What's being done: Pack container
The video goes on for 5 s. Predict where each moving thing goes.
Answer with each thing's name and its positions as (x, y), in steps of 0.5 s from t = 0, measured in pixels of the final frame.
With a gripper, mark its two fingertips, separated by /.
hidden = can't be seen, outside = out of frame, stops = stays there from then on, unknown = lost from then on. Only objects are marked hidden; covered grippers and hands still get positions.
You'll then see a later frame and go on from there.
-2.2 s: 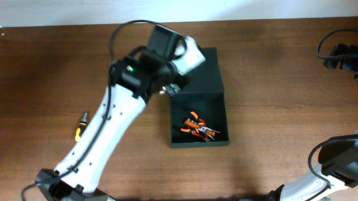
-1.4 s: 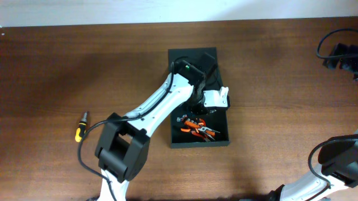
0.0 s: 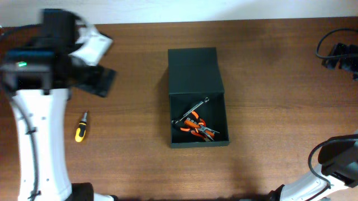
robot's left gripper: (86, 66)/(118, 82) (36, 103)/(72, 101) (65, 116)/(92, 119) (63, 118)/(90, 116) (61, 120)/(88, 118) (66, 122)/(91, 120) (76, 127)/(100, 127) (77, 128)/(98, 129) (77, 129)/(98, 130) (78, 130)/(93, 131) (81, 130)/(90, 131)

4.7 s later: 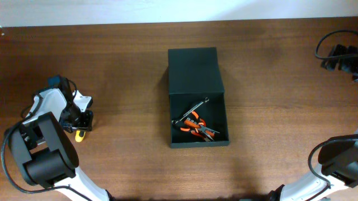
yellow and black screwdriver: (82, 127) (83, 128) (86, 119) (90, 104) (94, 90) hidden hidden (201, 102) stops
robot's left gripper: (80, 130)/(91, 131) (82, 130)/(89, 131) (83, 130)/(89, 130) (89, 128)/(95, 128) (96, 86)/(102, 88) (164, 66)/(168, 71) (197, 86)/(197, 86) (199, 97)/(199, 97) (170, 68)/(181, 83) (137, 55)/(140, 56) (153, 69)/(153, 69)
robot's right gripper: (323, 65)/(351, 75) (322, 65)/(351, 76) (322, 65)/(351, 76) (322, 65)/(351, 76) (322, 65)/(351, 76) (322, 65)/(351, 76) (322, 65)/(351, 76) (322, 65)/(351, 76) (302, 62)/(324, 71) (268, 64)/(268, 64) (251, 78)/(251, 78)

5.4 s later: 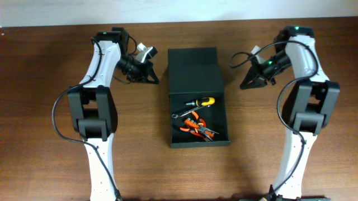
silver wrench: (191, 111) (191, 111) (192, 110) (191, 108) (190, 105) (189, 102) (190, 103) (191, 106) stops
yellow and black screwdriver: (201, 102) (201, 102) (202, 102) (202, 100) (201, 97) (201, 94) (202, 96) (203, 99) stops
dark box with hinged lid: (197, 99) (197, 99) (198, 99) (198, 92) (198, 84) (198, 76) (199, 77) (199, 81) (200, 83) (199, 96) (199, 116)
orange and red pliers pile: (199, 127) (199, 127) (198, 127) (197, 125) (195, 122) (193, 119) (194, 121) (196, 124) stops
robot's left gripper: (159, 82)/(159, 82) (165, 89)/(165, 89) (175, 89)/(175, 89) (175, 86)/(175, 86) (174, 71)/(174, 71) (175, 66)/(175, 66) (178, 62)/(178, 62) (177, 53)/(177, 53) (177, 58)/(177, 58) (181, 57)/(181, 57) (188, 59)/(188, 59)
robot's right gripper: (241, 88)/(241, 88) (232, 96)/(232, 96) (223, 95)/(223, 95) (221, 92)/(221, 92) (218, 87)/(219, 87) (219, 77)/(220, 77) (225, 67)/(226, 67) (227, 68)/(228, 68) (237, 59)/(239, 60) (267, 51)/(271, 51) (269, 51)/(273, 51)

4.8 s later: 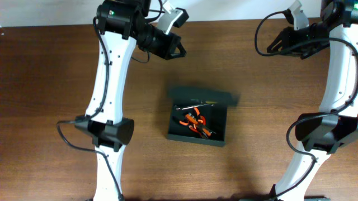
robot's left gripper: (187, 53)/(187, 53) (169, 87)/(169, 87) (124, 84)/(124, 84) (113, 92)/(113, 92) (122, 113)/(122, 113) stops
robot's right gripper: (268, 51)/(272, 51) (272, 52)/(277, 53) (276, 61)/(284, 61) (244, 104)/(251, 103) (220, 128)/(224, 126) (221, 134)/(224, 133) (227, 132)/(231, 131) (215, 135)/(219, 132) (214, 152)/(217, 149) (215, 151)/(219, 149) (226, 137)/(230, 136)

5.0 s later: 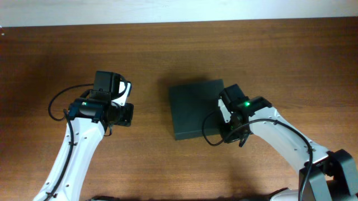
robot's left gripper: (122, 114)/(122, 114) (118, 110)/(127, 111) (106, 94)/(136, 98) (84, 108)/(120, 109) (81, 128)/(116, 127) stops
robot's right gripper: (226, 137)/(230, 136) (240, 120)/(246, 119) (280, 80)/(305, 83) (293, 98)/(330, 102) (277, 128)/(310, 133) (277, 127)/(309, 133) (276, 134)/(309, 137) (273, 121)/(310, 118) (255, 123)/(285, 120) stops

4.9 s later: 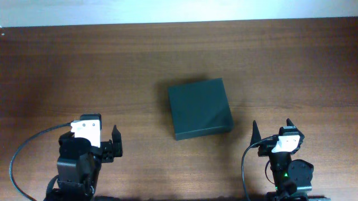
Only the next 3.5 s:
robot's left gripper: (80, 129)/(115, 127) (81, 135)/(116, 135) (92, 124)/(123, 122) (94, 126)/(124, 124) stops

